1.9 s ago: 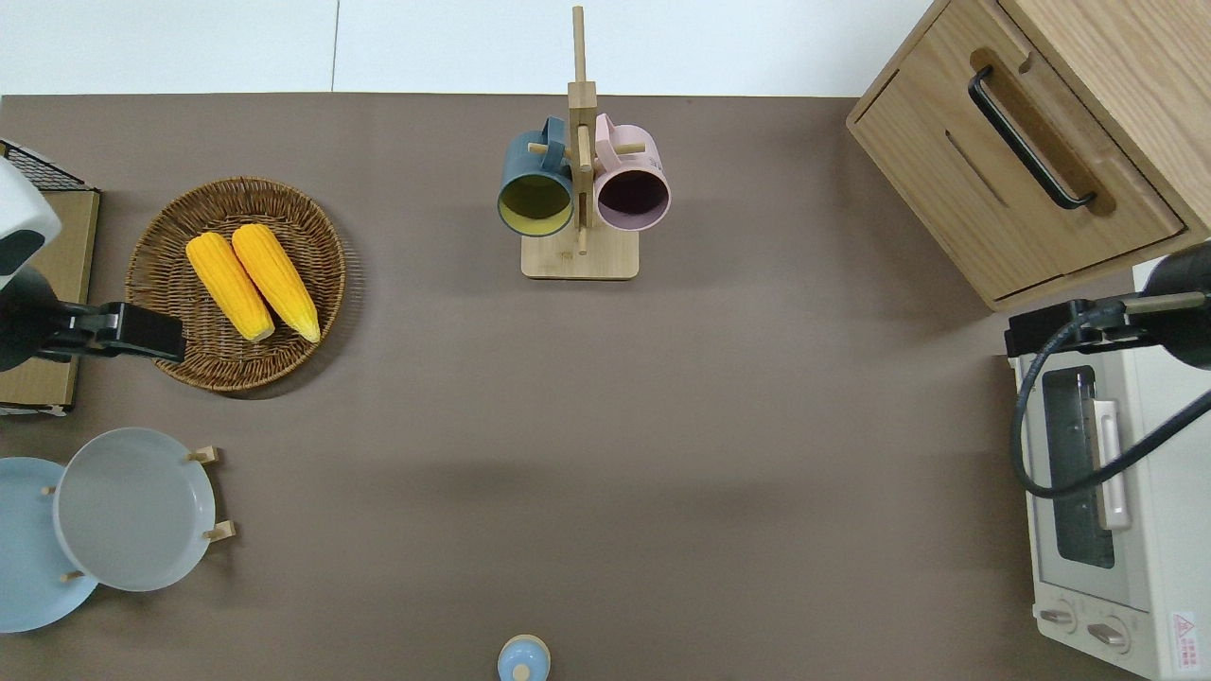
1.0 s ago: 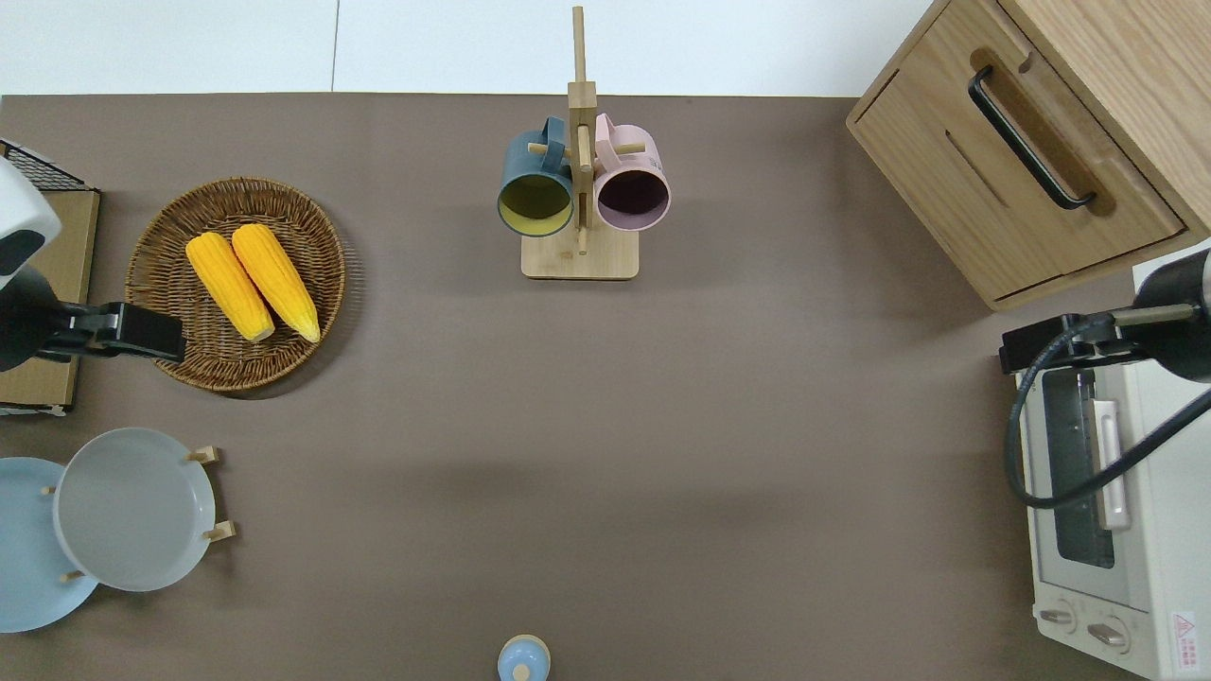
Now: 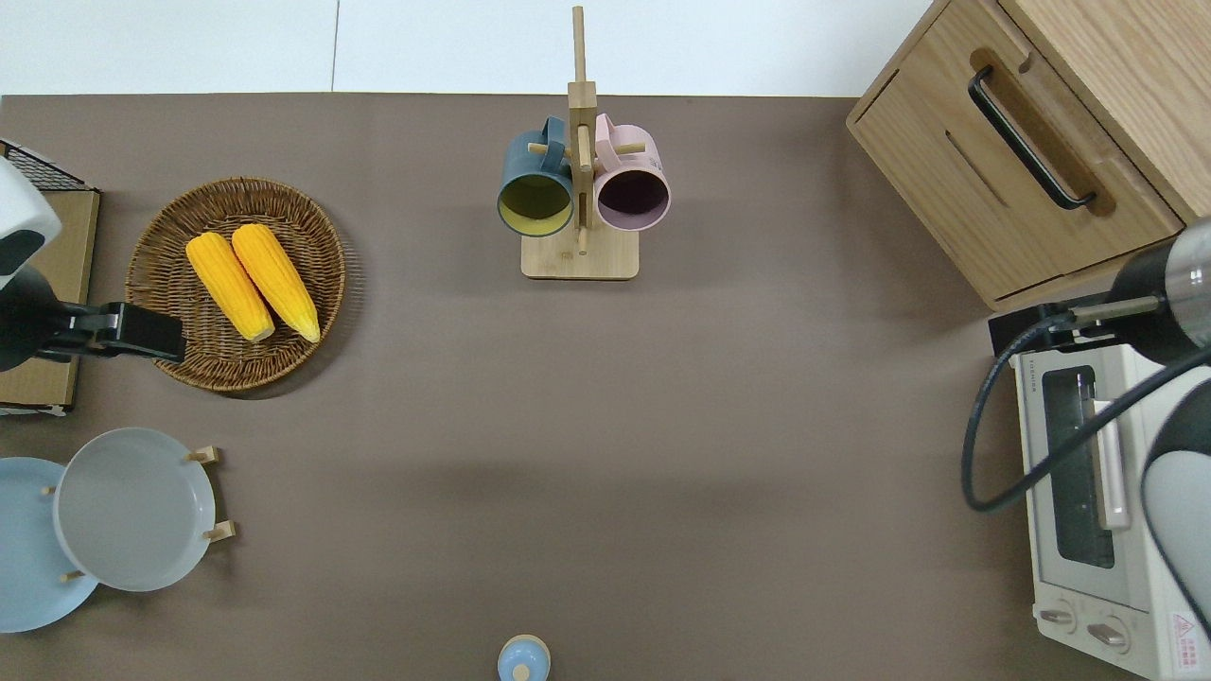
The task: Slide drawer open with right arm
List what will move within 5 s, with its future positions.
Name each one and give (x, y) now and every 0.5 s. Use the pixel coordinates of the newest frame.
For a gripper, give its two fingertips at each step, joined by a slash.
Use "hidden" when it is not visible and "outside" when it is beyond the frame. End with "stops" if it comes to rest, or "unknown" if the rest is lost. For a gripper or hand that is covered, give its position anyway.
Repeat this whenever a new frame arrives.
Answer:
right gripper: (991, 323)/(995, 350) (961, 311)/(967, 338) (1003, 260)/(1011, 284) (1051, 205)/(1060, 227) (1057, 170)/(1066, 189) (1027, 153)/(1036, 168) (997, 135)/(1005, 147) (998, 128)/(1006, 139) (1015, 110)/(1022, 122) (1038, 94)/(1045, 107) (1043, 95)/(1050, 108)

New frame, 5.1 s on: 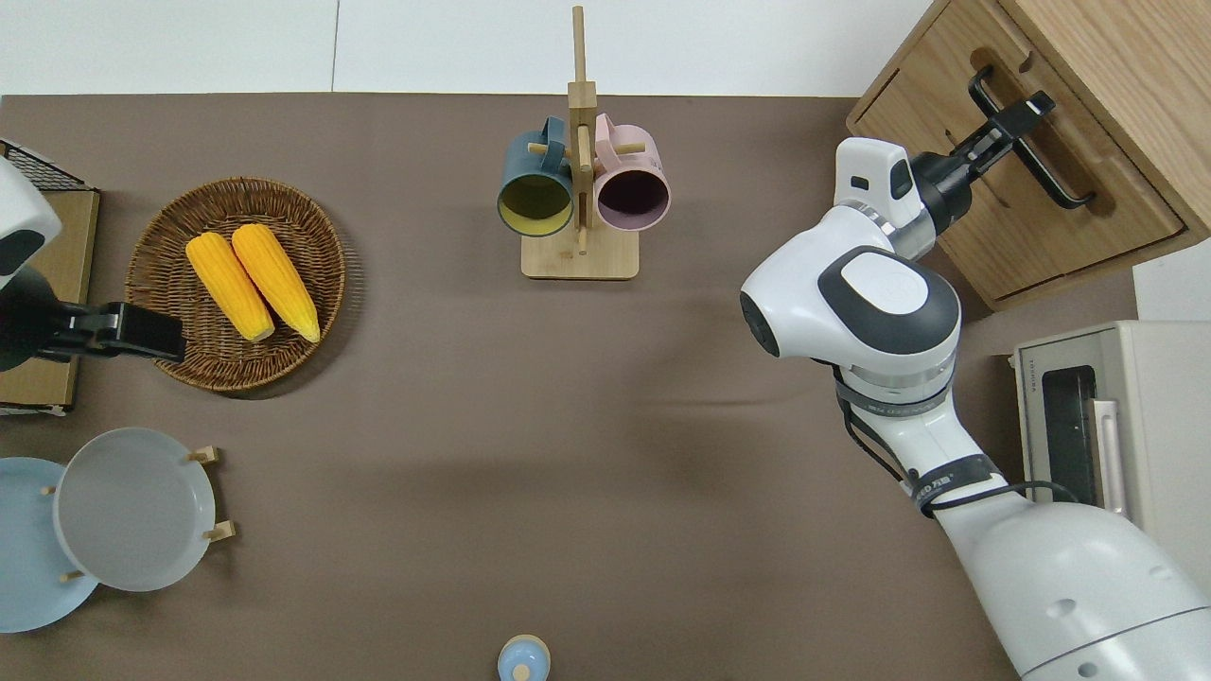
wooden drawer with black handle: (1043, 134) (1037, 138) (1029, 143) (1014, 154) (995, 168) (976, 183) (961, 193) (950, 201) stops
right gripper: (1043, 96)/(1050, 110) (1016, 117)/(1024, 130) (997, 128)/(1005, 141) (962, 149)/(970, 162) (916, 177)/(924, 190) (870, 204)/(879, 218) (840, 224)/(849, 238) (819, 239)/(827, 252) (810, 238)/(817, 251) stops

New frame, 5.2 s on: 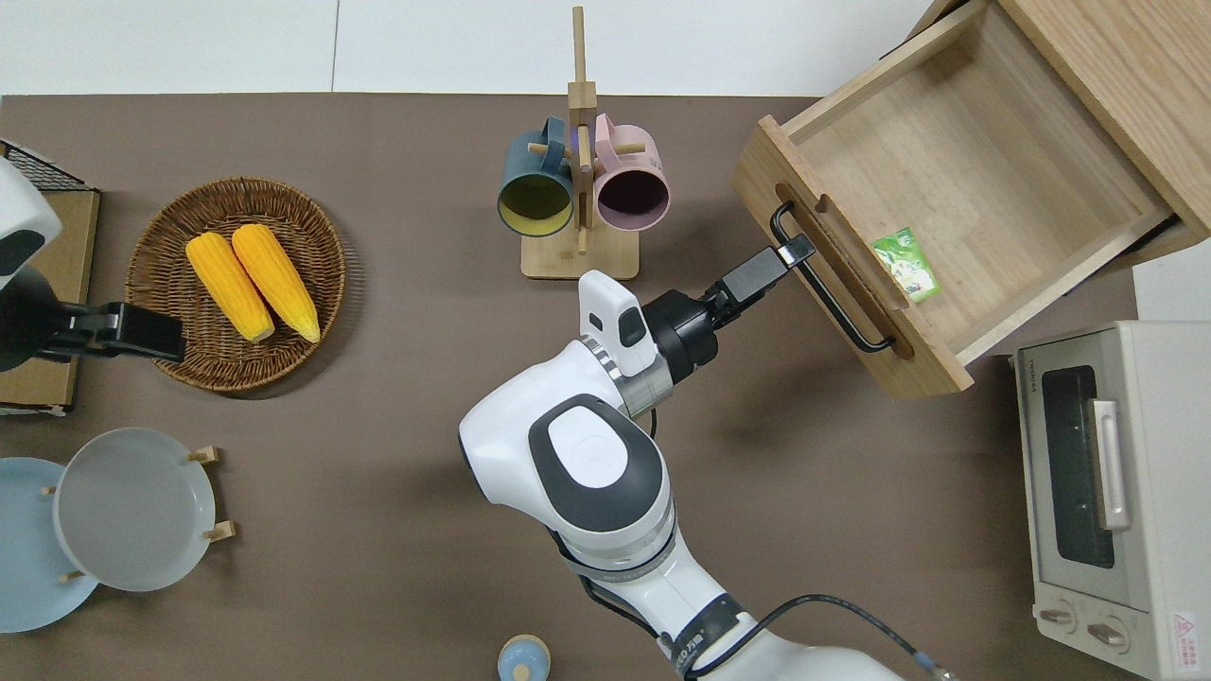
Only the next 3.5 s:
right gripper: (802, 240)/(810, 253) (784, 260)/(791, 275) (837, 283)/(845, 305) (880, 309)/(887, 334) (887, 316)/(891, 341) (914, 313)/(915, 340) (975, 310)/(975, 338) (1016, 308)/(1014, 337)

